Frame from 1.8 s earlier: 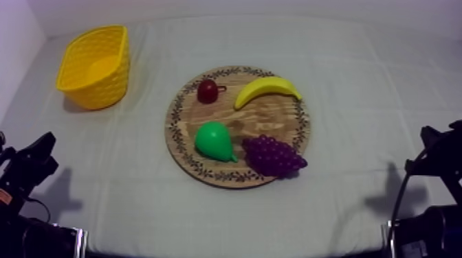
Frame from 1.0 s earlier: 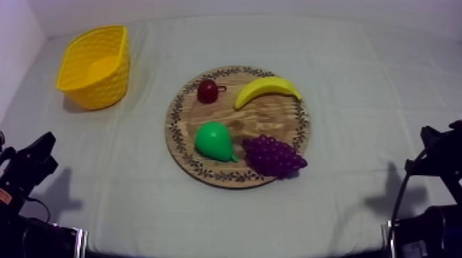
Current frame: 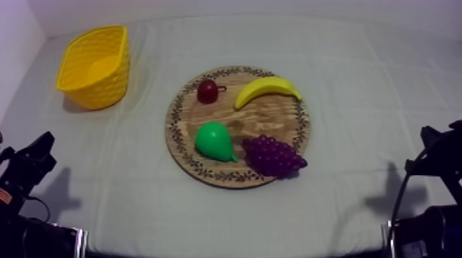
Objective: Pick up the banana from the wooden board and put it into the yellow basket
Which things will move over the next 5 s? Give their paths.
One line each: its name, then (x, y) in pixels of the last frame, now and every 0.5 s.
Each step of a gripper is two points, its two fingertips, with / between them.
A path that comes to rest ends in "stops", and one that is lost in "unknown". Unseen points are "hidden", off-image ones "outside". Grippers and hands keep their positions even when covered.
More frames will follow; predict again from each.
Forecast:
robot's left gripper: (52, 136)/(52, 136) (40, 121)/(40, 121) (43, 66)/(43, 66) (88, 15)/(88, 15) (153, 6)/(153, 6) (203, 39)/(203, 39) (209, 54)/(234, 84) (217, 55)/(249, 95) (230, 64)/(261, 98) (235, 75)/(261, 104) (247, 82)/(266, 102)

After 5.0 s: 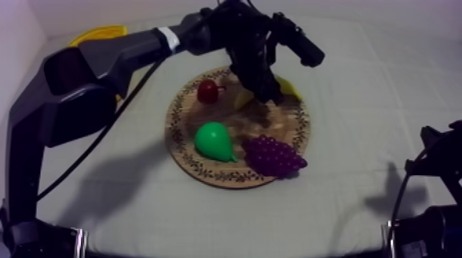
yellow banana: (268, 88) (248, 54) (229, 20) (134, 3) (91, 40) (91, 61) (96, 71) stops
robot's left gripper: (247, 82)/(266, 102) (253, 89)/(263, 97) (220, 35)/(233, 43) (117, 1)/(131, 4) (79, 50)/(92, 50) (86, 67)/(98, 66) (81, 69)/(96, 68) (75, 62)/(75, 62) (50, 90)/(50, 90) (56, 144)/(56, 144) (56, 143)/(56, 143)

